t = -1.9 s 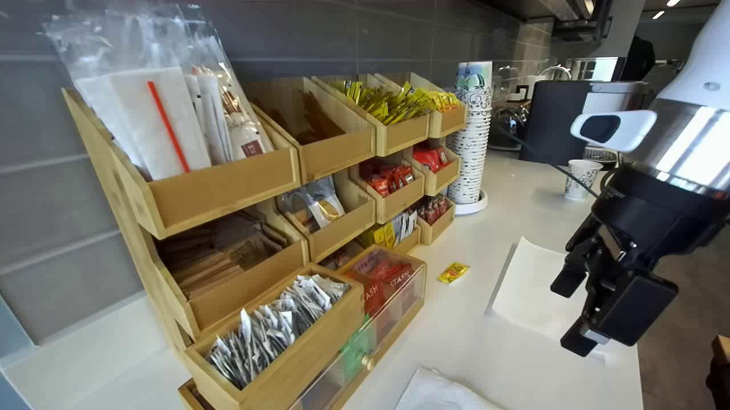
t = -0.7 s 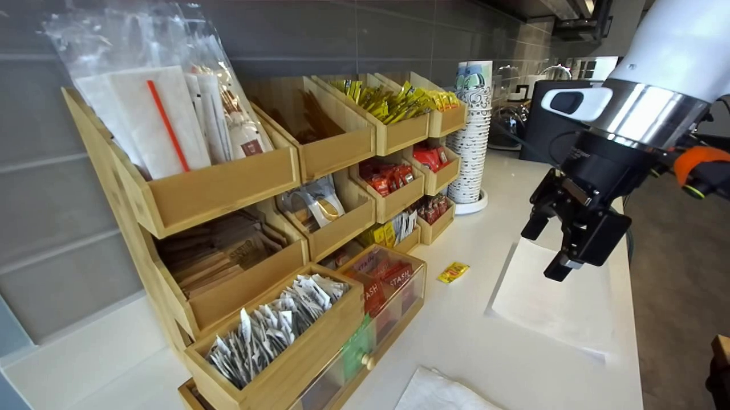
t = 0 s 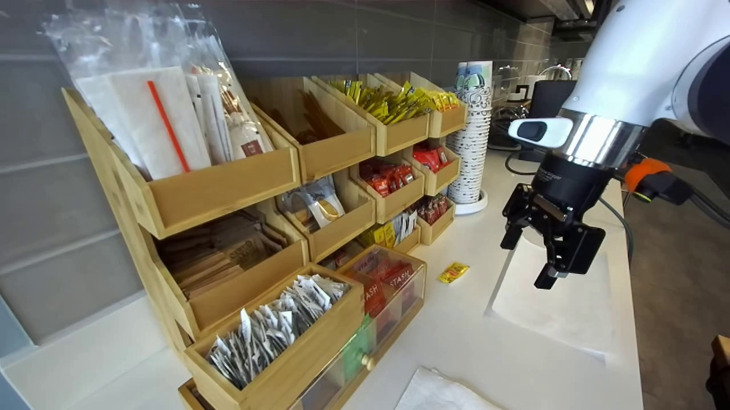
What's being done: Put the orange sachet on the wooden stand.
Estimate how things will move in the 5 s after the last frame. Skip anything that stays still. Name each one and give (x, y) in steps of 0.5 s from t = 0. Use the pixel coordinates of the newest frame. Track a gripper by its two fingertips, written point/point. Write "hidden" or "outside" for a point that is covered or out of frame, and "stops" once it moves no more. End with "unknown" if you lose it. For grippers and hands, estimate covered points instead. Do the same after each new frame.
yellow-orange sachet: (453, 272) (453, 272) (453, 272) (453, 272) (453, 272) (453, 272) (453, 272) (454, 272) (457, 272) (454, 260) (451, 236)
gripper: (508, 249)/(540, 285) (496, 240)/(526, 274) (484, 241)/(515, 271) (464, 253)/(495, 282) (454, 258)/(485, 286) (447, 259)/(475, 285) (444, 270)/(462, 287) (442, 273)/(459, 289) (448, 282)/(450, 284) (444, 271)/(444, 271) (433, 228)/(434, 228)

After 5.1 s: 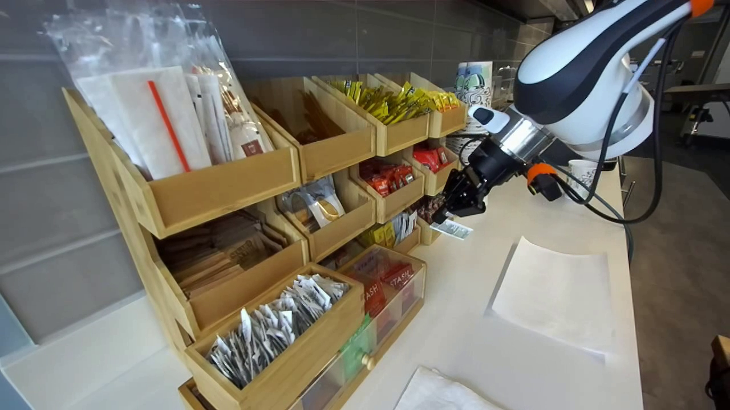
yellow-orange sachet: (452, 229) (479, 205) (506, 169) (507, 159) (503, 114) (494, 92) (488, 92) (483, 92) (471, 92) (462, 86) (452, 80)
gripper: (437, 222)/(437, 222) (463, 193)/(463, 194) (492, 153)/(492, 153) (494, 148)/(494, 148) (495, 86)/(494, 87) (483, 70)/(483, 70) (480, 71)/(479, 71) (478, 72)/(478, 72) (465, 70)/(465, 70) (449, 78)/(448, 78) (446, 60)/(445, 60)

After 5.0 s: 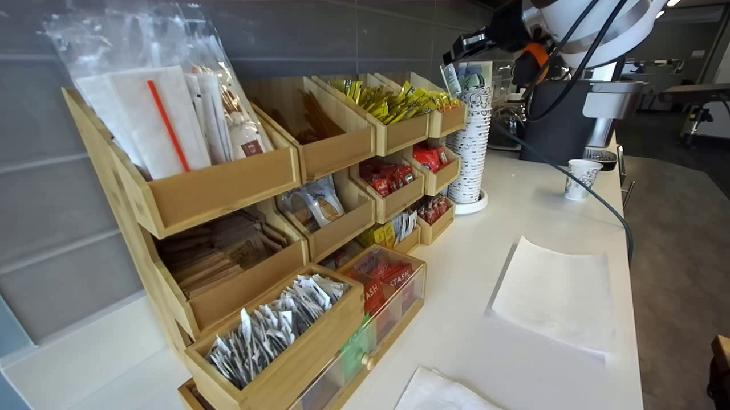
yellow-orange sachet: (452, 80) (449, 86) (446, 91) stops
gripper: (446, 60)/(445, 60) (443, 74)/(442, 74) (440, 73)/(440, 73) (437, 72)/(437, 72) (435, 79)/(435, 79) (440, 79)/(425, 81) (452, 82)/(429, 88) (455, 66)/(434, 73) (464, 58)/(448, 65) (482, 55)/(474, 63) (507, 62)/(505, 72)

